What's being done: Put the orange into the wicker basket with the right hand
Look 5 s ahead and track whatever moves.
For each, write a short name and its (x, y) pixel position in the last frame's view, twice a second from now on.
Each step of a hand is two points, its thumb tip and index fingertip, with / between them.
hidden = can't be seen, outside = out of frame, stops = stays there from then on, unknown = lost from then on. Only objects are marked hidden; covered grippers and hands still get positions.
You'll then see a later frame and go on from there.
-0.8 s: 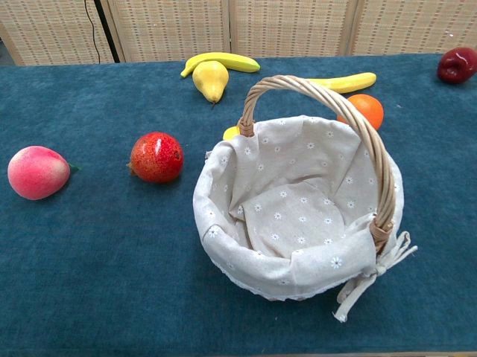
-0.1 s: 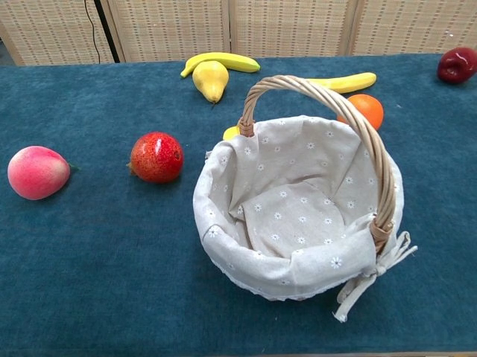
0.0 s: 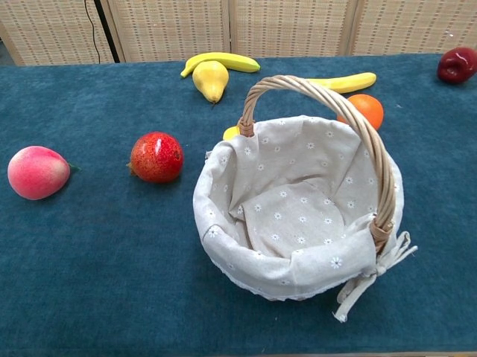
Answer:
orange: (361, 115) (361, 115) (361, 115) (363, 117) (373, 124) (382, 102) (405, 78) (417, 71) (381, 123) (330, 148) (299, 210)
cloth-lined wicker basket: (299, 200) (299, 200) (299, 200) (299, 200) (299, 200) (299, 200) (299, 200) (299, 200) (299, 202) (301, 210) (304, 211)
right robot hand: outside (414, 180)/(359, 100) (380, 141)/(335, 77) (375, 135)/(342, 92) (371, 132)/(354, 108) (367, 115)/(366, 86) (391, 89)/(384, 58) (406, 78)/(391, 48) (378, 122)/(349, 97) (339, 135)/(306, 97) (351, 143)/(303, 77)

